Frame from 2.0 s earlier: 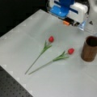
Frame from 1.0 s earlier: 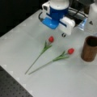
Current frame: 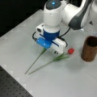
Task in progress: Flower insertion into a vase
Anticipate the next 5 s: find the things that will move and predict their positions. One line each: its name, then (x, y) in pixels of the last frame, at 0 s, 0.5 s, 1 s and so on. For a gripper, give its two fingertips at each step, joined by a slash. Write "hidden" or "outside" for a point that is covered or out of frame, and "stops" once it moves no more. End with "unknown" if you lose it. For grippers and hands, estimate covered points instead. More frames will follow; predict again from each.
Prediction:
red tulip: (53, 61) (53, 61) (53, 61) (53, 61) (53, 61) (52, 61) (52, 61) (51, 61) (51, 55) (53, 44) (56, 31)
gripper: (45, 46)/(55, 53) (45, 50)/(55, 57) (43, 55)/(53, 61) (43, 58)/(53, 64) (44, 59)/(54, 65) (45, 60)/(54, 66) (48, 63)/(52, 65) (49, 63)/(50, 63) (49, 58)/(49, 58) (51, 47)/(51, 47) (54, 34)/(55, 34)

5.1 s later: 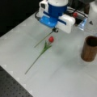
red tulip: (56, 29) (63, 21) (81, 16) hidden hidden hidden hidden hidden hidden hidden hidden
gripper: (55, 31)/(55, 32) (59, 24)/(60, 24) (81, 18)/(82, 18) outside outside outside outside outside outside outside outside

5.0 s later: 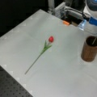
gripper: outside outside outside (95, 31)/outside (91, 25)/outside (84, 18)/(95, 26) (77, 13)/(89, 20) (64, 17)/(75, 23) (53, 18)/(64, 24) (48, 23)/(57, 29) (43, 33)/(52, 39)

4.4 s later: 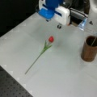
gripper: (49, 22)/(58, 28) (44, 31)/(53, 37) (41, 37)/(50, 43) (39, 42)/(48, 48) (38, 46)/(47, 51) (39, 48)/(47, 53) (39, 48)/(47, 54) (38, 49)/(47, 55) (38, 51)/(47, 56) (39, 52)/(45, 55) (42, 54)/(42, 54)

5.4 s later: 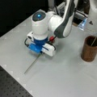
red tulip: (41, 54) (45, 46) (51, 38) (63, 26) (72, 21) (79, 20) (84, 19) (92, 18) hidden hidden hidden
gripper: (42, 53)/(42, 53) (46, 45)/(47, 45) (52, 38)/(53, 38) (63, 26)/(64, 27) (73, 21)/(73, 22) (79, 19)/(80, 19) (84, 18)/(85, 18) (93, 17)/(94, 17) outside outside outside

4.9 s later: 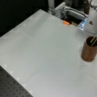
red tulip: hidden hidden hidden hidden hidden hidden hidden hidden hidden (95, 30) (93, 34)
gripper: outside outside outside outside outside outside outside outside outside (95, 27)/(95, 27) (94, 31)/(95, 31)

